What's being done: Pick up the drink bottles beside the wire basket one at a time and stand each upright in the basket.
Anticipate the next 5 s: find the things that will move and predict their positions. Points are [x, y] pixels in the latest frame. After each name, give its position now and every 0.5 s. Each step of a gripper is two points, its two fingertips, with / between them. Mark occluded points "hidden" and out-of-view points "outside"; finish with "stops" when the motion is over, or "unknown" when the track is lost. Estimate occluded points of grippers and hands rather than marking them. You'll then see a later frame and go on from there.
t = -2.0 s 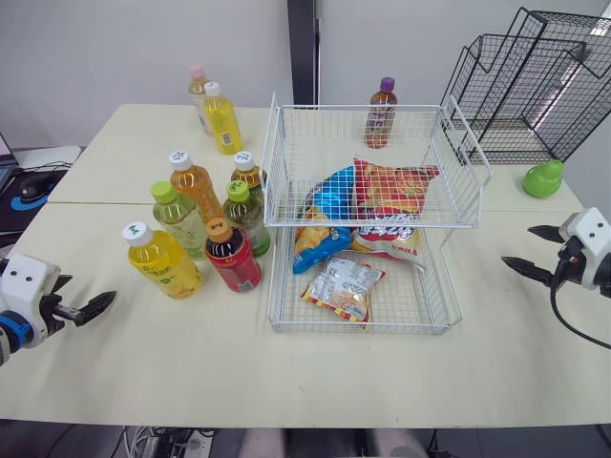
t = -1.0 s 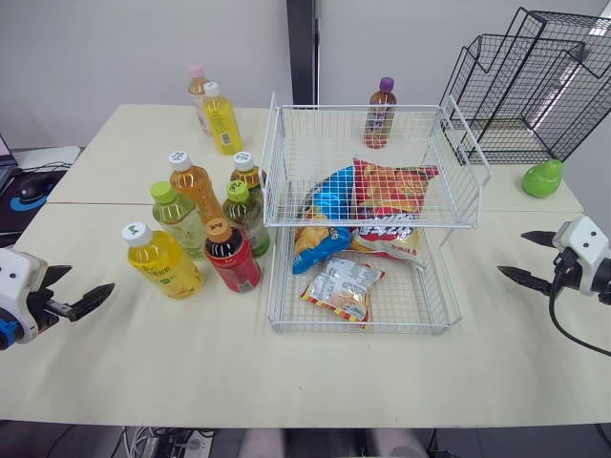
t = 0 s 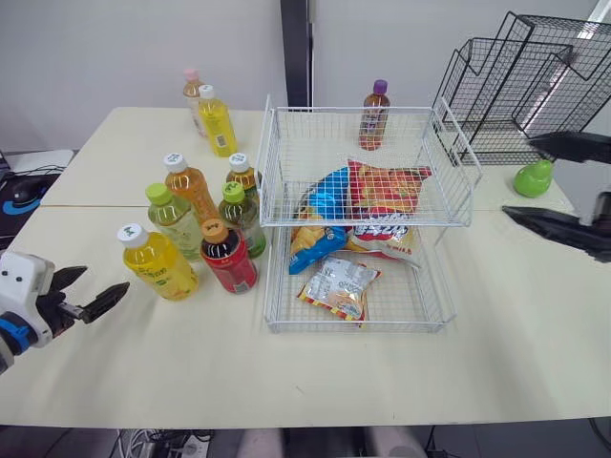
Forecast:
yellow drink bottle with white cap: [164, 262] [164, 262] [162, 259] [153, 243] [144, 226] [163, 187] [296, 60] [407, 80] [427, 98] [426, 105] [422, 104]
left gripper: [88, 267]/[130, 282] [98, 236]/[148, 247] [108, 208]/[161, 216] [113, 190]/[155, 199] [118, 171]/[150, 182] [122, 156]/[145, 169] outside [454, 19]/[473, 36] [448, 19]/[477, 43] [417, 16]/[455, 43] [292, 3]/[318, 10]
right gripper: [526, 141]/[501, 208] [446, 166]/[438, 233] [384, 185]/[389, 253] [394, 182]/[398, 251] [404, 179]/[406, 248] [425, 173]/[420, 241] [491, 156]/[461, 218] [514, 161]/[465, 214] [518, 159]/[464, 209] [517, 155]/[462, 204] [505, 153]/[456, 203]

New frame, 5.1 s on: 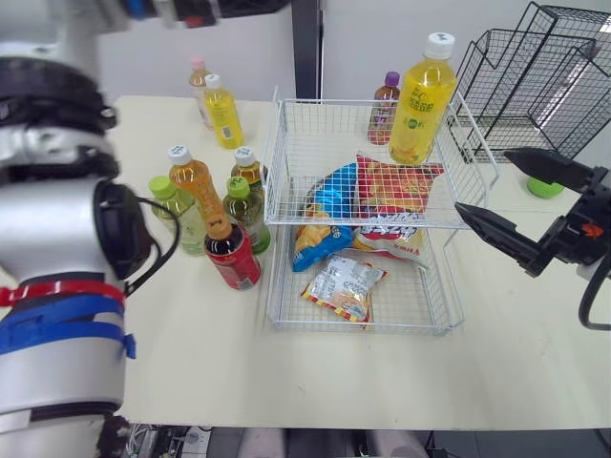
pale green bottle with green cap: [185, 214] [185, 214] [185, 214] [185, 214] [185, 214] [206, 118] [252, 52] [369, 94] [369, 105] stops
left gripper: [267, 0]/[291, 3] [106, 103]/[143, 133] [117, 177]/[155, 194] [153, 168]/[195, 178] [170, 176]/[190, 179] outside outside [385, 20]/[403, 45] [387, 40]/[403, 62] [360, 15]/[385, 40] [260, 44]/[292, 69]
right gripper: [503, 153]/[454, 203] [436, 160]/[410, 224] [375, 179]/[363, 247] [378, 180]/[366, 248] [378, 180]/[366, 247] [437, 171]/[413, 235] [490, 161]/[454, 222] [514, 155]/[464, 211] [517, 156]/[466, 211] [513, 151]/[462, 209] [475, 156]/[433, 217]

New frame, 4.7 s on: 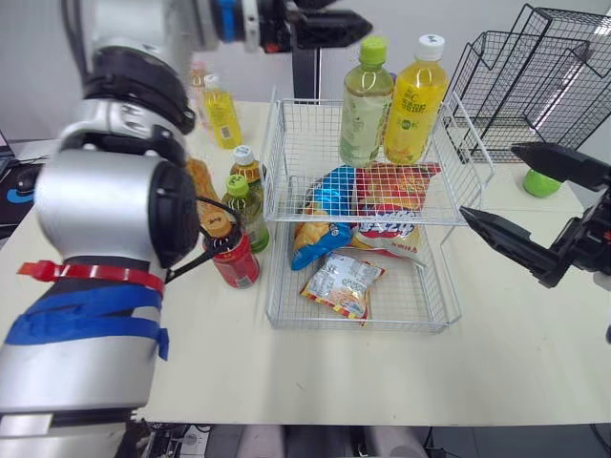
orange tea bottle with white cap: [200, 186] [200, 186] [200, 186] [200, 186] [201, 157] [203, 86] [238, 21] [292, 70] [315, 97] [311, 102] [316, 103]
left gripper: [344, 0]/[372, 26] [203, 73]/[238, 98] [135, 127]/[173, 149] [167, 140]/[204, 154] [178, 135]/[216, 145] outside outside [327, 18]/[343, 34] [325, 24]/[348, 46] [257, 14]/[287, 48] [176, 109]/[206, 145]
right gripper: [511, 148]/[460, 208] [450, 161]/[414, 223] [406, 179]/[379, 243] [394, 193]/[368, 257] [403, 189]/[374, 252] [423, 183]/[391, 245] [435, 178]/[402, 240] [431, 173]/[396, 232] [430, 170]/[394, 227] [427, 170]/[394, 226] [398, 187]/[384, 252]

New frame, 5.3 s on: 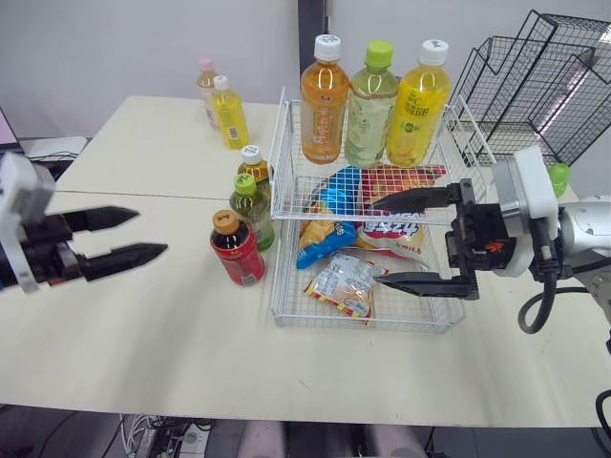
red-label dark tea bottle: [236, 254] [236, 254] [236, 254] [212, 225] [207, 175] [281, 159] [355, 142] [400, 135] [402, 143] stops
left gripper: [139, 213]/[168, 246] [204, 199]/[246, 220] [219, 204]/[253, 217] [208, 175]/[228, 186] [207, 114]/[229, 132] [291, 92]/[313, 113] [375, 70]/[397, 94] [431, 61]/[452, 90] [442, 69]/[465, 107] [415, 50]/[432, 93] [302, 79]/[322, 112]
right gripper: [371, 205]/[373, 278] [388, 217]/[389, 286] [404, 226]/[407, 298] [447, 224]/[446, 297] [502, 210]/[490, 278] [517, 200]/[499, 265] [533, 191]/[509, 252] [523, 184]/[494, 243] [474, 181]/[442, 238] [471, 121]/[431, 181] [459, 136]/[426, 198]

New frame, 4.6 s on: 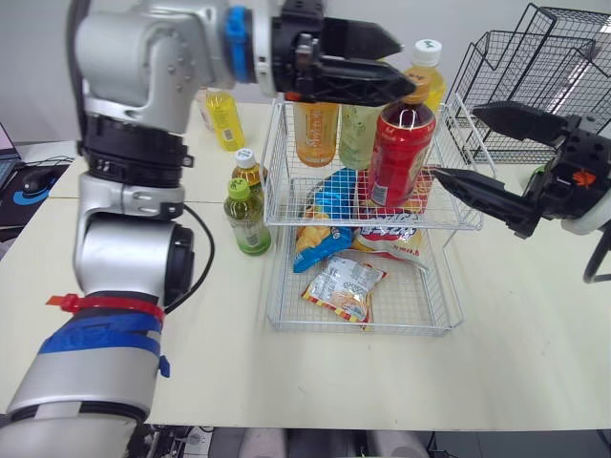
red-label dark tea bottle: [403, 144] [404, 144] [406, 144] [406, 144] [406, 144] [406, 144] [406, 144] [409, 144] [413, 143] stops
green tea bottle with green-white label: [250, 217] [250, 217] [250, 217] [250, 217] [250, 217] [239, 212] [224, 82] [261, 76] [311, 108] [362, 141] [362, 141]
left gripper: [402, 47]/[416, 88] [277, 87]/[299, 118] [152, 127]/[181, 149] [234, 170]/[268, 187] [239, 176]/[269, 186] [224, 171]/[250, 180] outside outside outside [372, 69]/[397, 113] [281, 46]/[308, 84]
right gripper: [472, 111]/[431, 170] [456, 143]/[425, 205] [440, 175]/[420, 240] [418, 215]/[402, 281] [421, 211]/[404, 277] [440, 195]/[419, 261] [456, 188]/[433, 252] [465, 184]/[438, 248] [472, 180]/[440, 244] [479, 176]/[442, 240] [463, 186]/[429, 252]

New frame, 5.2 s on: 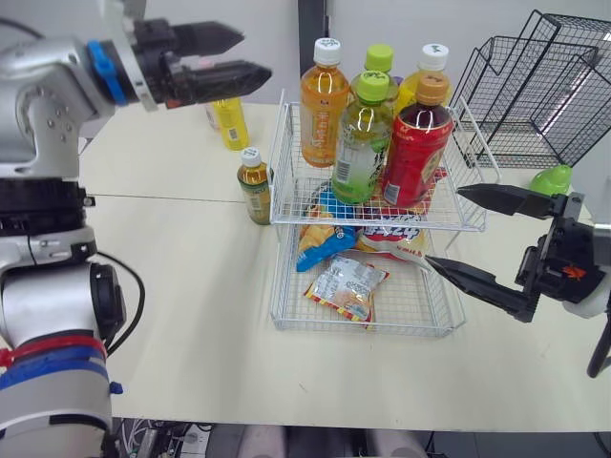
amber tea bottle with dark green label: [255, 188] [255, 188] [255, 188] [255, 188] [255, 188] [255, 188] [255, 188] [248, 178] [221, 119] [235, 49] [278, 104]
left gripper: [244, 37]/[272, 73] [231, 102]/[261, 126] [222, 138]/[255, 156] [223, 137]/[257, 156] [230, 144]/[264, 163] [240, 150]/[273, 167] [245, 148]/[269, 159] [237, 135]/[259, 145] [203, 80]/[229, 98] outside outside
right gripper: [456, 191]/[424, 257] [457, 197]/[426, 263] [469, 185]/[436, 252] [468, 171]/[430, 237] [420, 193]/[384, 255] [398, 201]/[363, 260] [400, 197]/[364, 256] [408, 191]/[370, 251] [433, 179]/[389, 241] stops

